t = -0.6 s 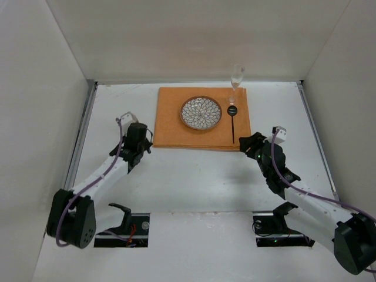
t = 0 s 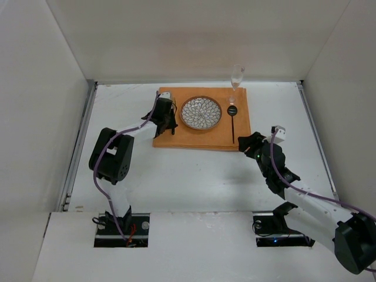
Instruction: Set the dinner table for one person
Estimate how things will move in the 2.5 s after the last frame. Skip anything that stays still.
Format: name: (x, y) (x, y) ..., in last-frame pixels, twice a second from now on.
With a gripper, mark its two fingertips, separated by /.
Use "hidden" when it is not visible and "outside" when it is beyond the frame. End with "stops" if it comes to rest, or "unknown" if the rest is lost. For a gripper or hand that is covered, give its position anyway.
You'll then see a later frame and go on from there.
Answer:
robot's left gripper: (172, 123)/(175, 123) (167, 126)/(170, 126) (165, 128)/(172, 128) (154, 124)/(174, 122) (140, 158)/(159, 150) (130, 169)/(147, 157)
robot's right gripper: (239, 137)/(248, 140) (239, 137)/(248, 140) (239, 136)/(248, 140) (242, 139)/(243, 139) (243, 136)/(245, 137) (248, 135)/(257, 140)

